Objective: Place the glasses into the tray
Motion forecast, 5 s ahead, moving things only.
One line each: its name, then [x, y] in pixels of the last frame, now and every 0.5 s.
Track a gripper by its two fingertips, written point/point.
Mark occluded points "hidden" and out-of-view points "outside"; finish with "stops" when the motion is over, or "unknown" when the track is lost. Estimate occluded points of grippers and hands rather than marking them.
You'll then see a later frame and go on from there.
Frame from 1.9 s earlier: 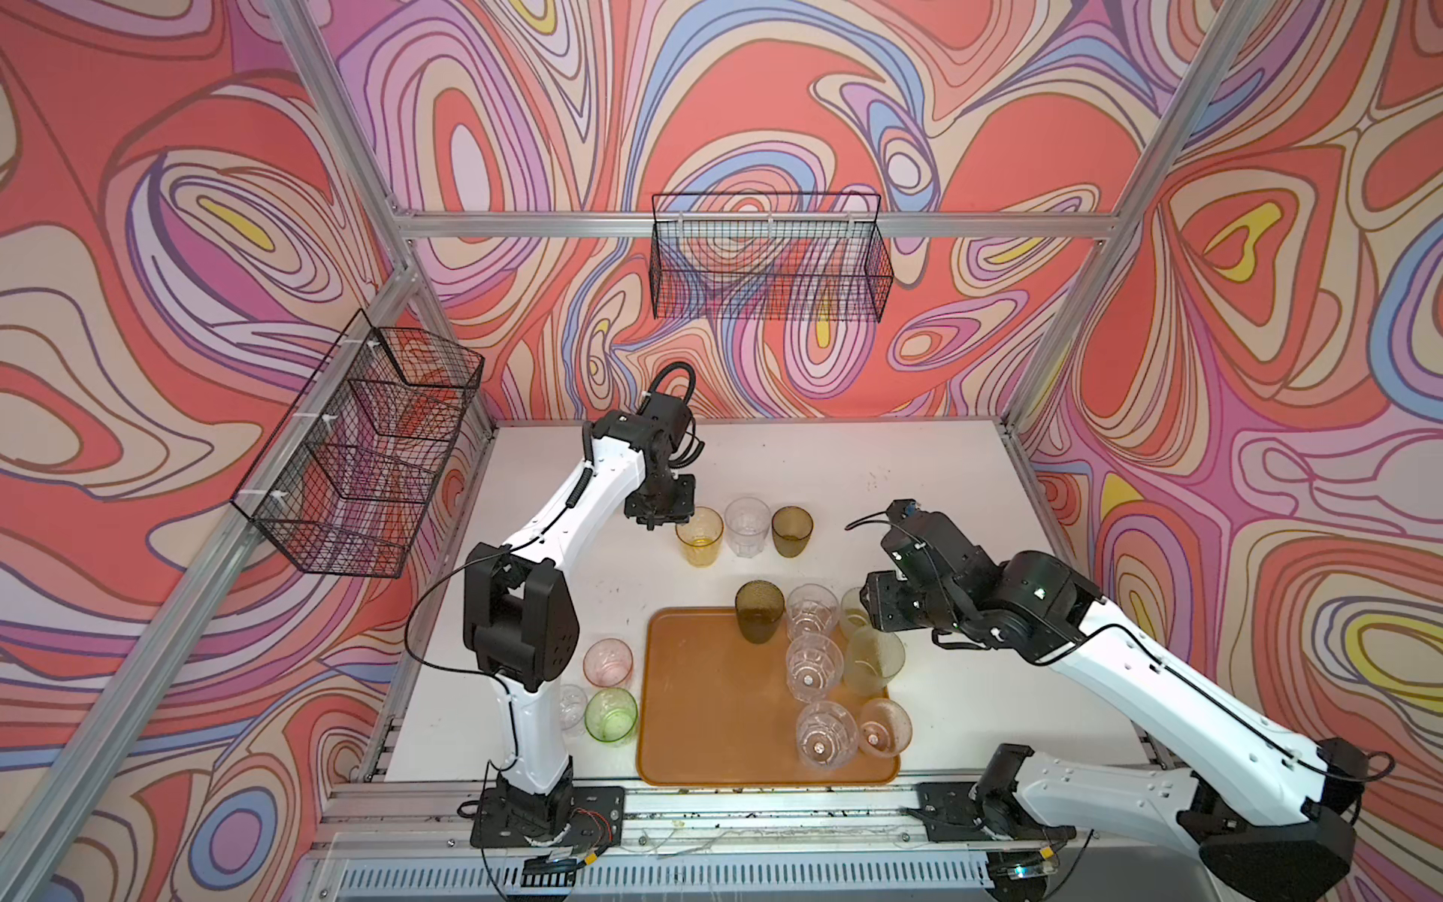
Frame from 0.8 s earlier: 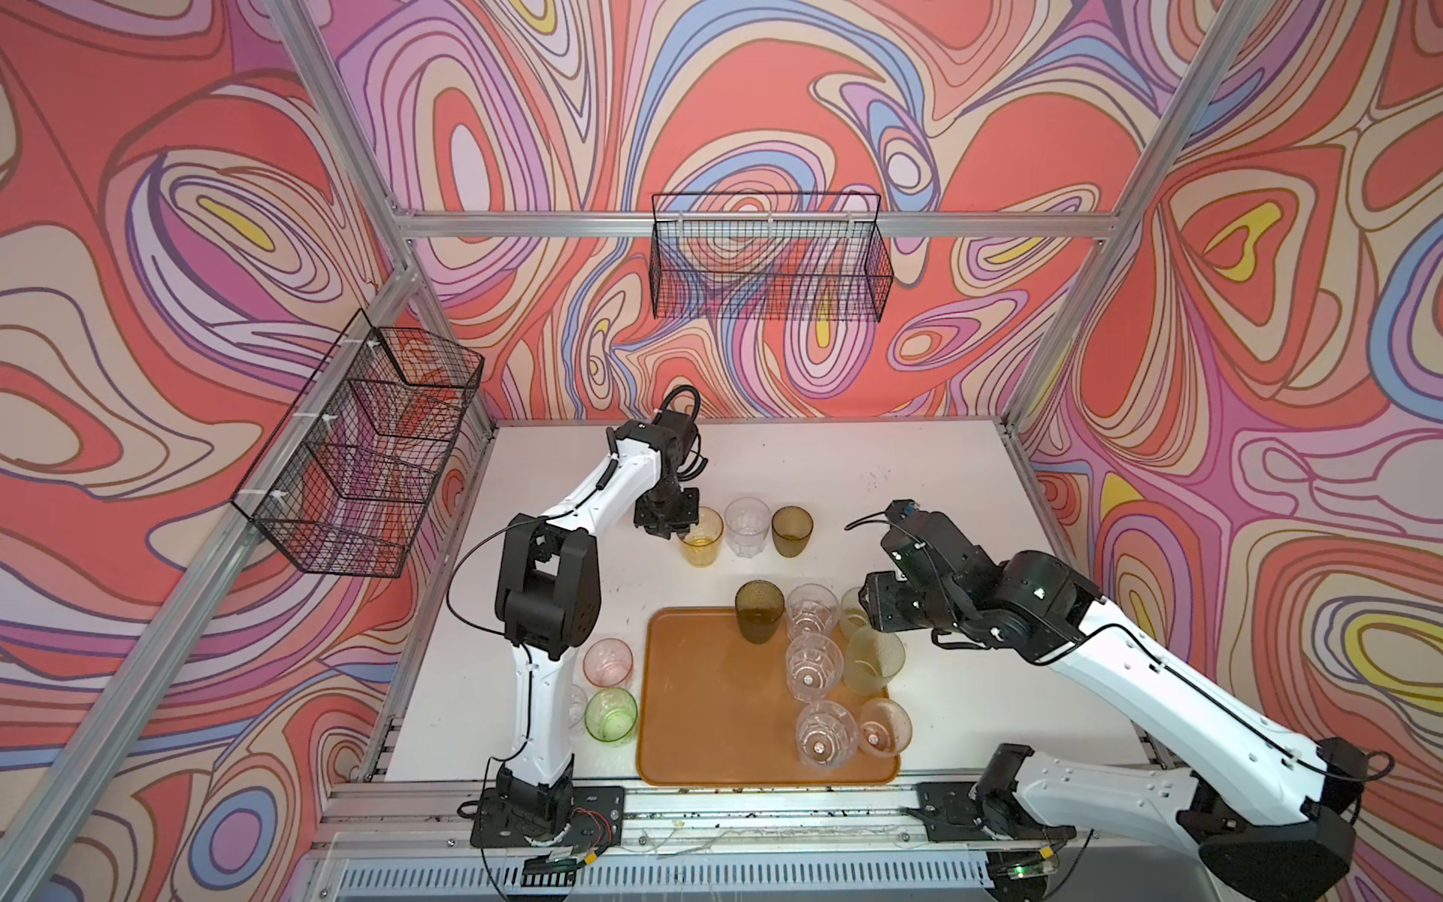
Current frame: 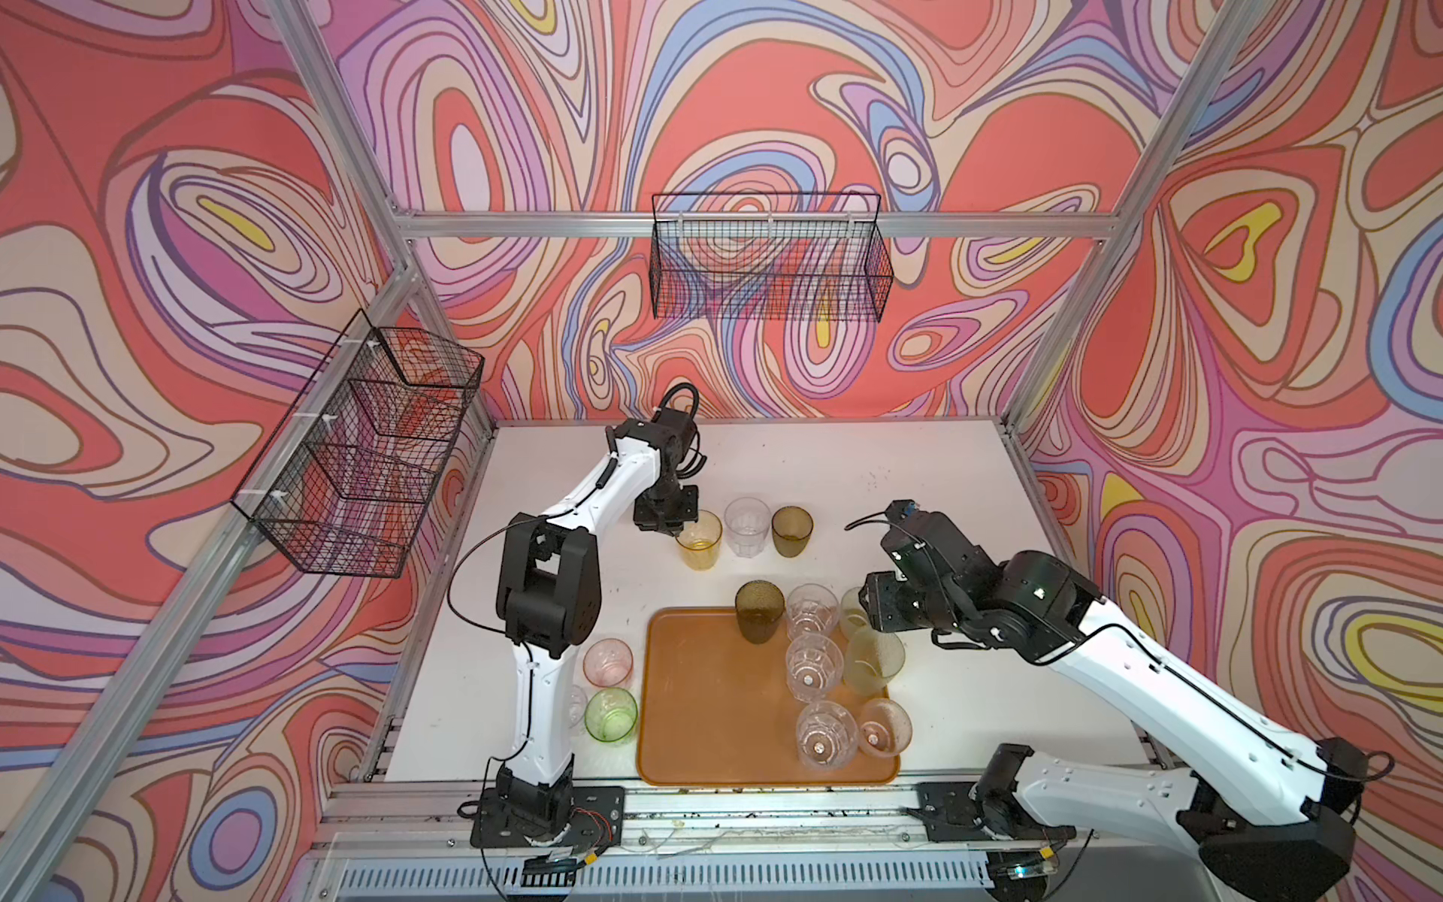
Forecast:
yellow glass: [699, 539] [697, 539] [690, 534] [681, 537] [673, 555] [673, 572] [679, 599] [683, 616] [685, 627] [695, 638] [716, 650]
robot's left gripper: [676, 533]/[679, 533] [673, 533]/[675, 532] [666, 527]/[668, 527] [656, 533]/[659, 533] [646, 550]/[649, 550] [647, 568]/[649, 568] [651, 595]/[654, 595] [657, 609]/[660, 609] [657, 623]/[660, 623] [666, 639]/[669, 639] [687, 645]/[690, 645]

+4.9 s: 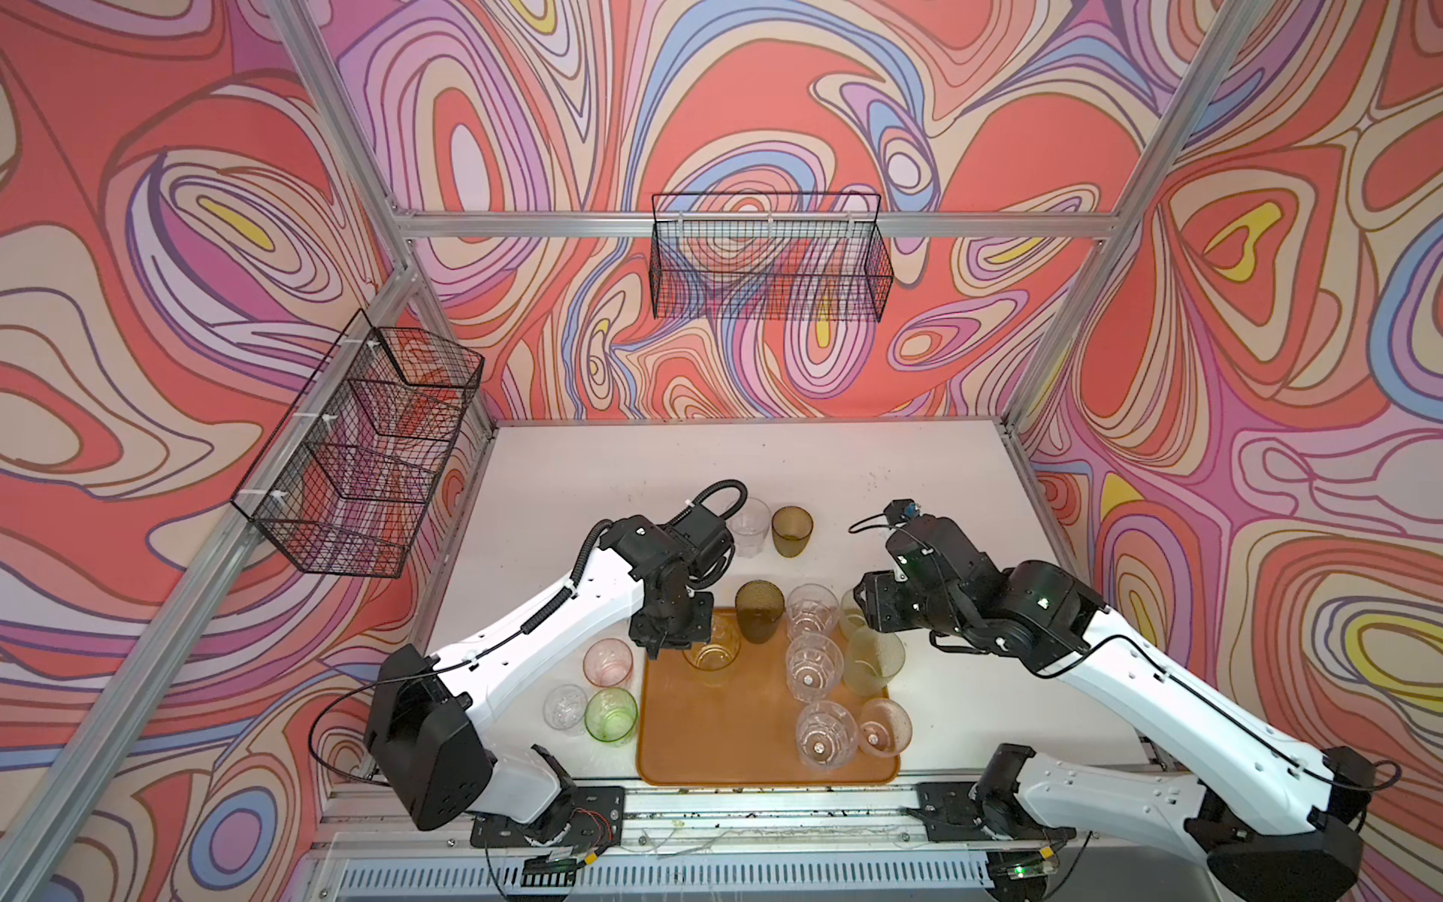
yellow glass: [713, 647] [730, 661] [744, 661] [752, 661] stops
robot's left gripper: [683, 644]/[686, 644] [704, 653]/[706, 654] [720, 652]/[723, 652] [727, 653]/[729, 654] [730, 654]/[733, 655] [728, 654]/[735, 655] [723, 652]/[736, 654] [727, 625]/[742, 628] [716, 588]/[734, 591] [696, 547]/[715, 549] [681, 520]/[700, 521]

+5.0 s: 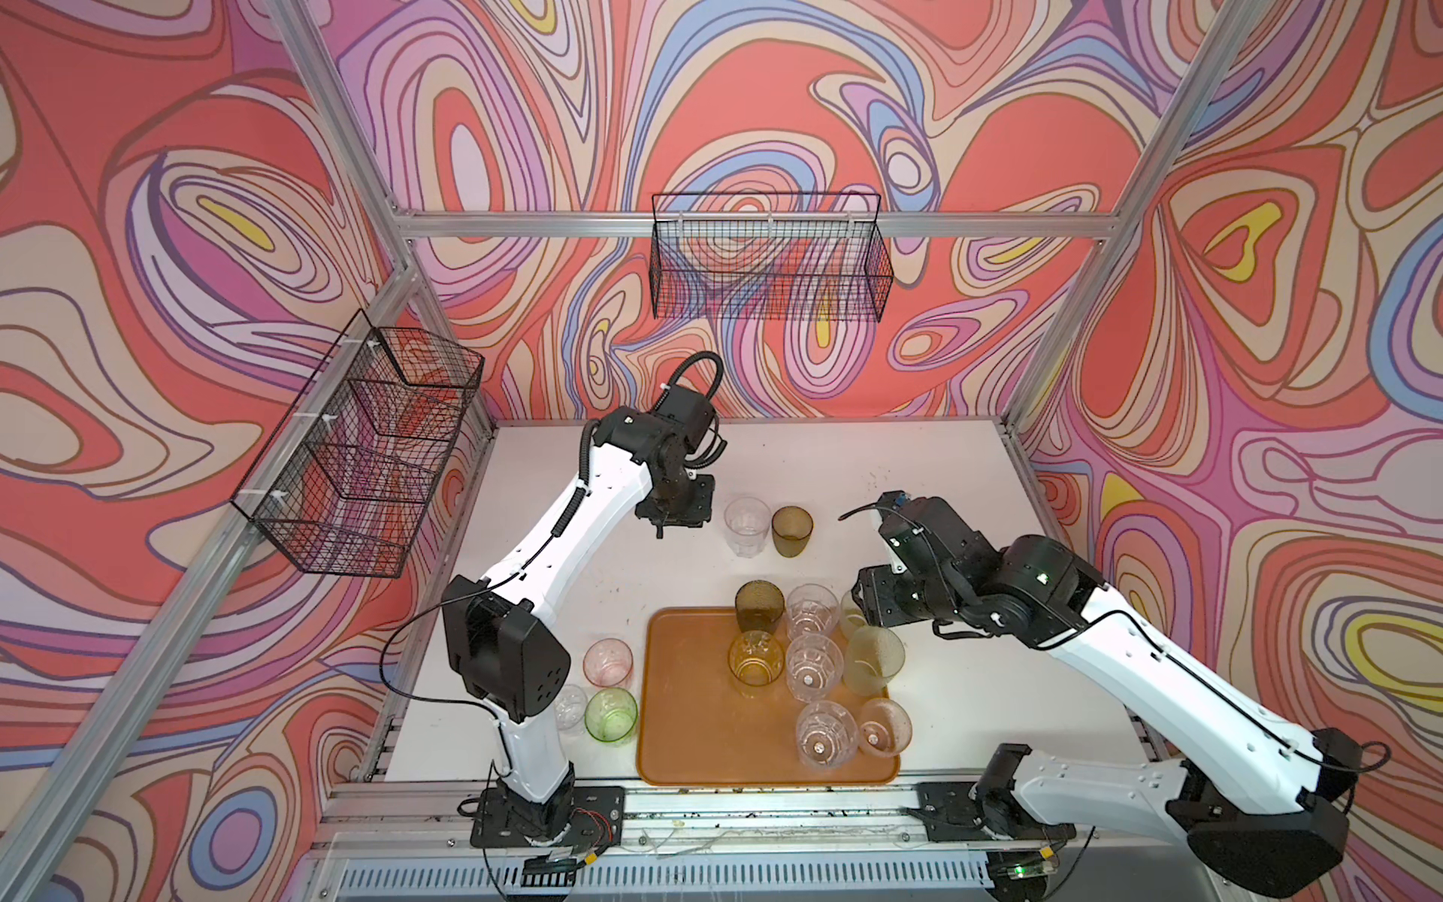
robot's left gripper: [681, 520]/[700, 521] [671, 503]/[689, 502] [668, 493]/[686, 492] [673, 490]/[690, 489] [680, 494]/[697, 491] [702, 497]/[720, 495] [721, 511]/[738, 509] stops

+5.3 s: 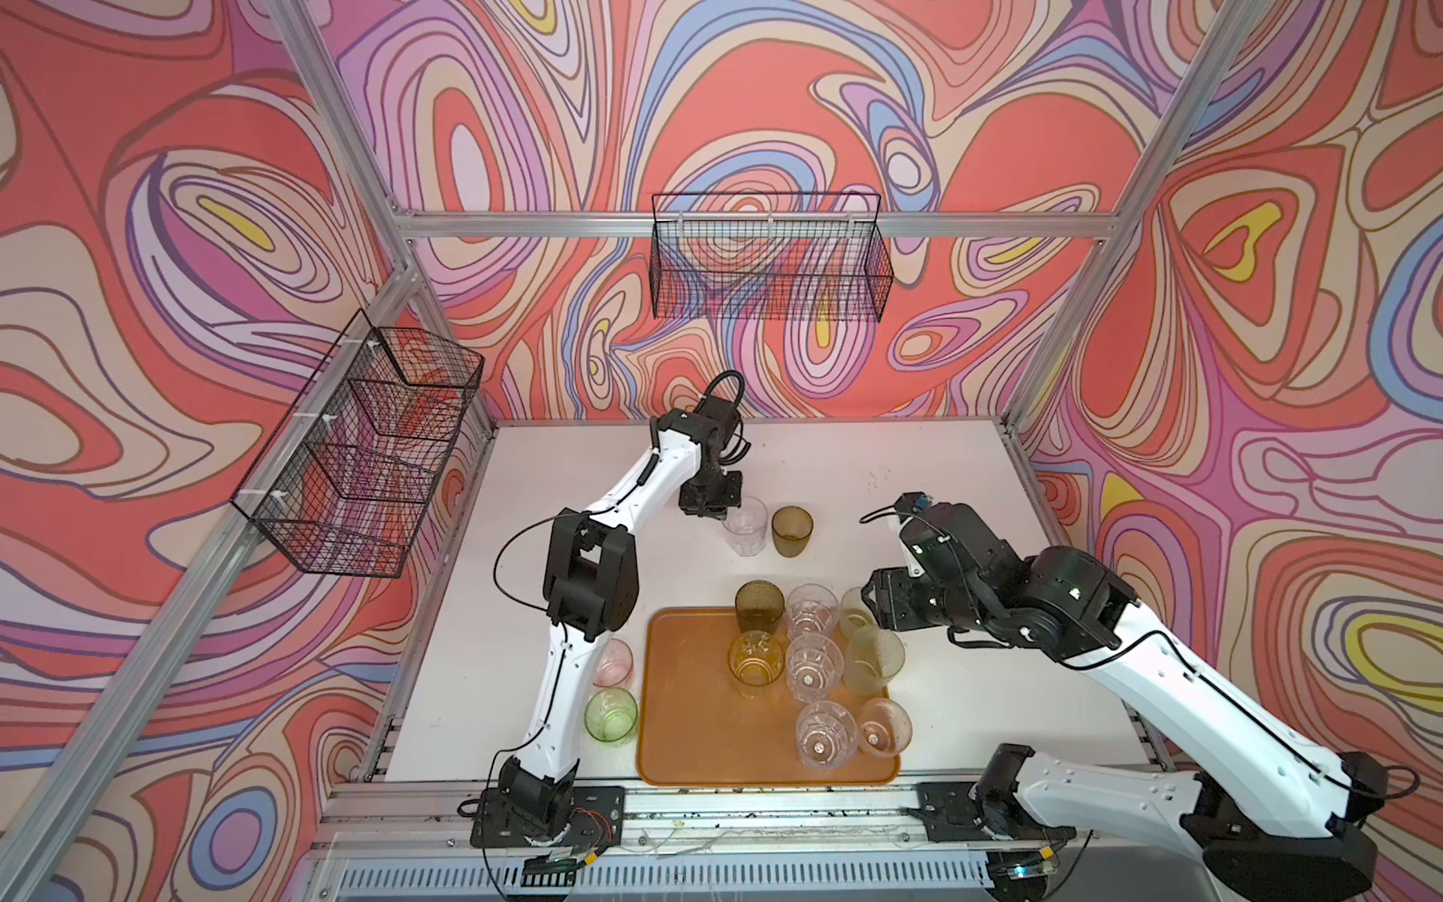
clear glass: [744, 525] [737, 517] [728, 513] [714, 519] [698, 534] [684, 561] [673, 598] [668, 630] [672, 665] [683, 699] [691, 712]
robot's left gripper: [724, 517]/[726, 517] [717, 507]/[719, 507] [705, 505]/[708, 505] [688, 509]/[691, 509] [670, 524]/[672, 525] [648, 550]/[651, 550] [642, 591]/[645, 591] [639, 621]/[641, 621] [637, 657]/[640, 657] [651, 686]/[654, 687] [658, 702]/[661, 702]

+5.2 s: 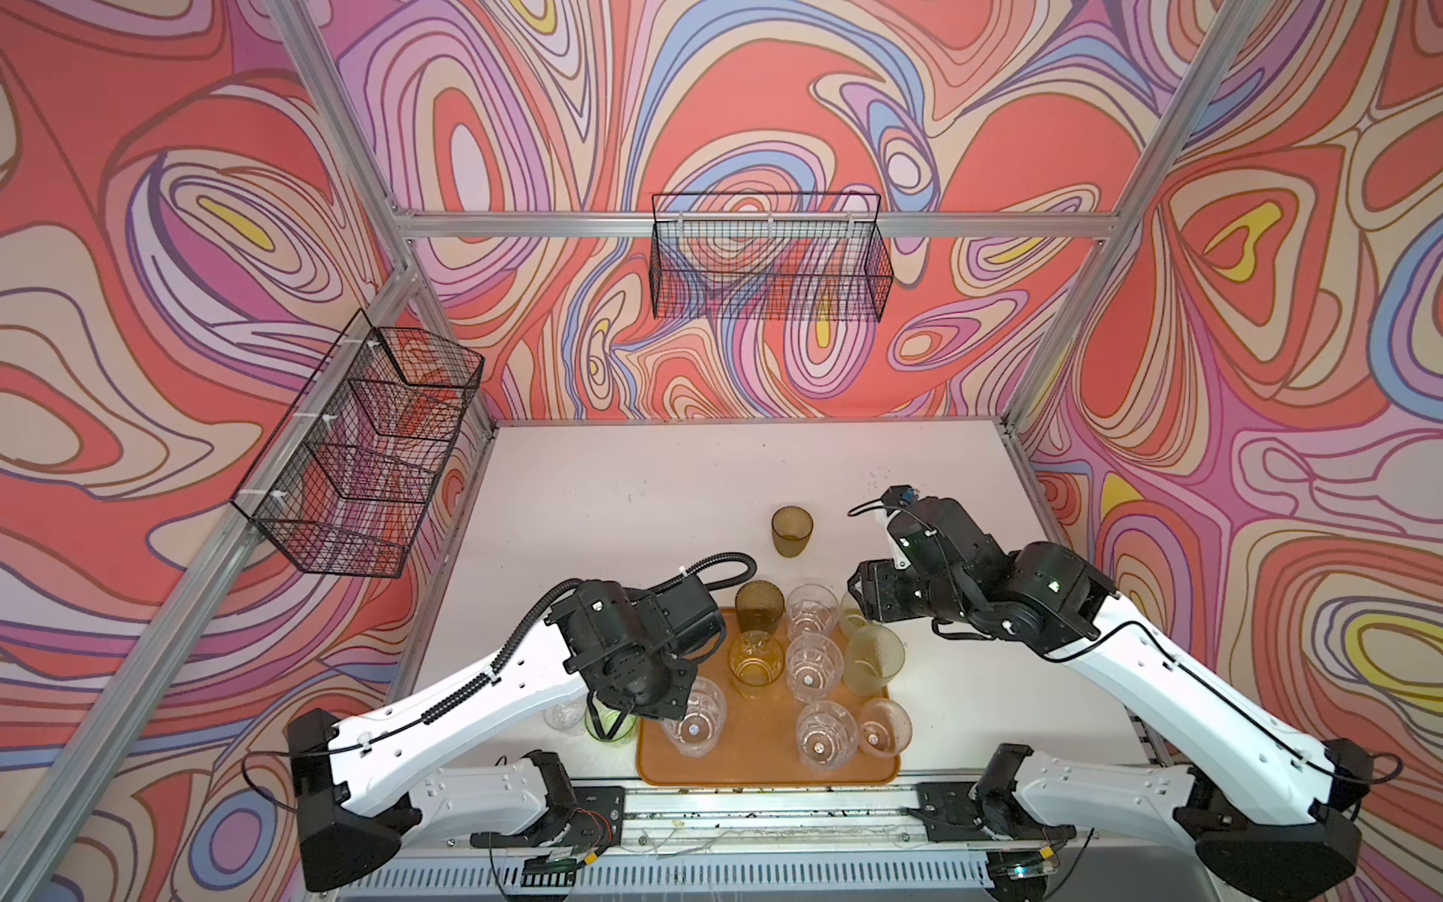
clear glass: [695, 717] [718, 723] [741, 729] [756, 733] stops
robot's left gripper: [663, 703]/[666, 704] [690, 706]/[693, 706] [713, 714]/[716, 715] [728, 718]/[730, 719] [731, 720]/[734, 721] [733, 721]/[736, 722] [729, 720]/[742, 725] [740, 685]/[758, 692] [722, 627]/[740, 632] [711, 584]/[731, 589] [728, 545]/[748, 551]

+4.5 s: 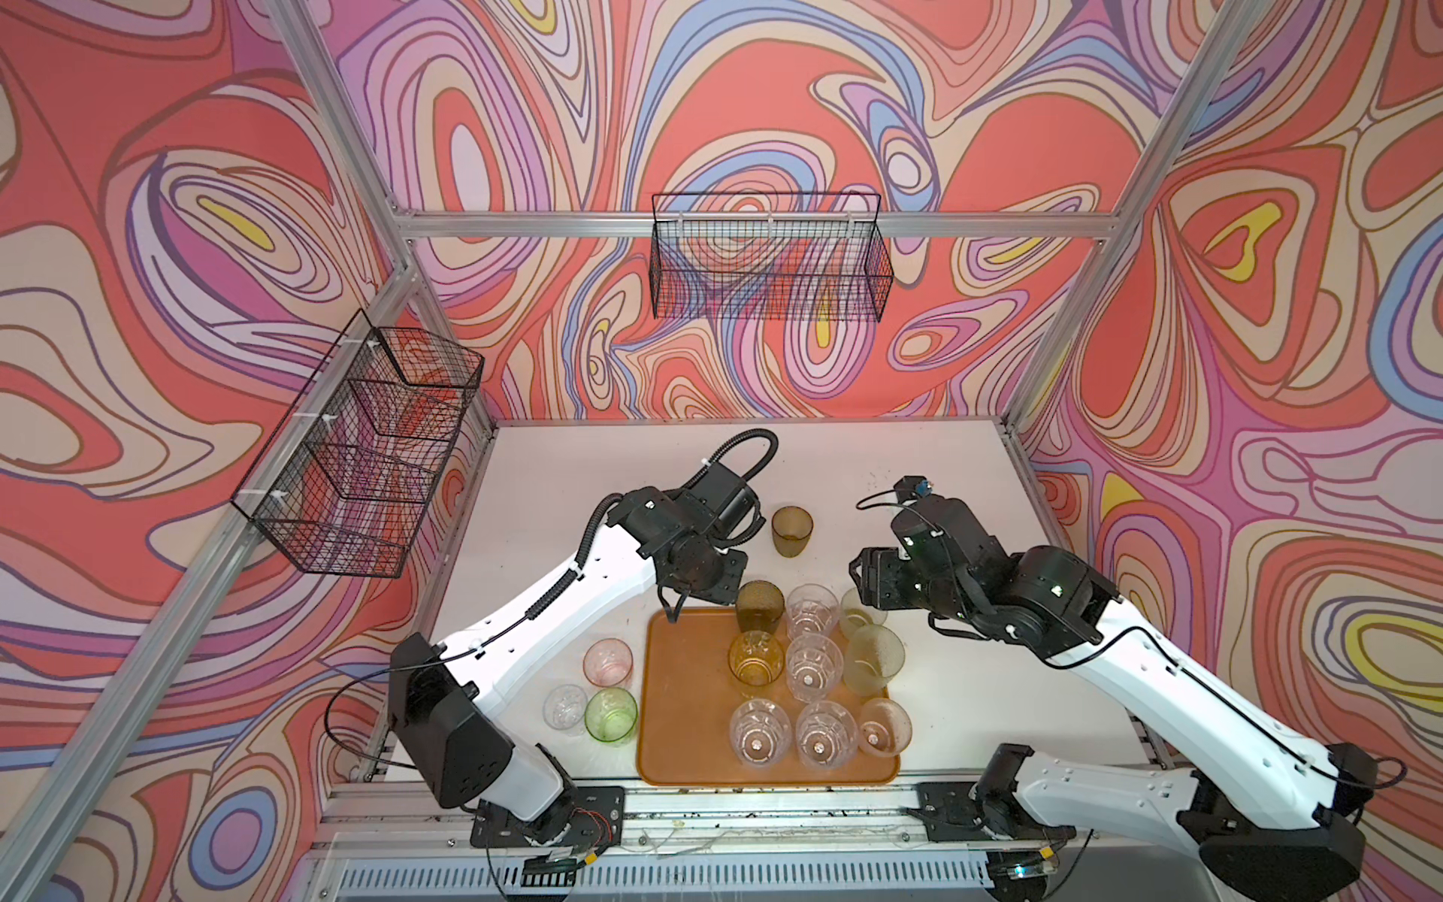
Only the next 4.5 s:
robot's left gripper: [711, 584]/[731, 589] [728, 545]/[748, 551] [743, 518]/[763, 524] [756, 512]/[774, 518] [767, 514]/[784, 519] [773, 509]/[789, 514] [774, 514]/[784, 517] [775, 516]/[781, 518] [774, 516]/[776, 517] [760, 506]/[762, 507]

